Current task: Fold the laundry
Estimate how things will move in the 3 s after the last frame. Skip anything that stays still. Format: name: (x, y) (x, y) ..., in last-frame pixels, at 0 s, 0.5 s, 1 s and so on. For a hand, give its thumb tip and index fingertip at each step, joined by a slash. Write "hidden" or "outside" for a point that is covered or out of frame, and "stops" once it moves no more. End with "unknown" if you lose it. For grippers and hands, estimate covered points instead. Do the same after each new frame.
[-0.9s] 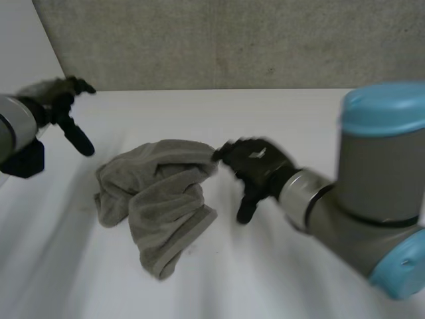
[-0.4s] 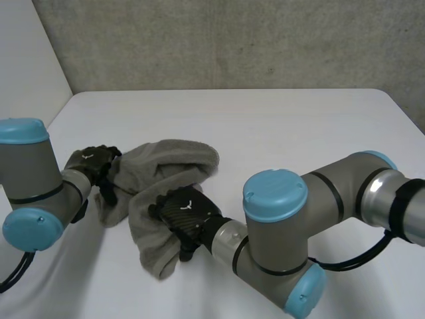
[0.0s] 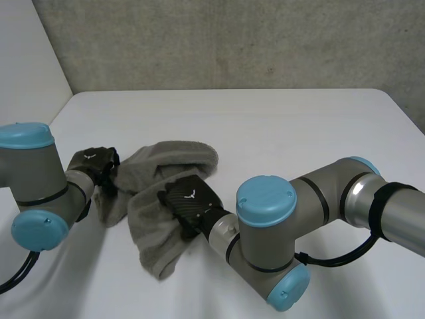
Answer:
gray towel: (159, 197) (157, 198) (189, 170) (209, 171) (221, 171) stops
left gloved robot hand: (113, 191)/(116, 170) (104, 178)/(107, 162) (89, 164)/(98, 144) (118, 165)/(123, 122) (132, 181)/(138, 127) (130, 199)/(139, 157) (137, 185)/(141, 163)
right gloved robot hand: (185, 236)/(162, 201) (185, 225)/(166, 196) (300, 116)/(290, 101) (308, 138)/(296, 99) (309, 186)/(291, 132) (300, 238)/(279, 182) (296, 239)/(278, 181)

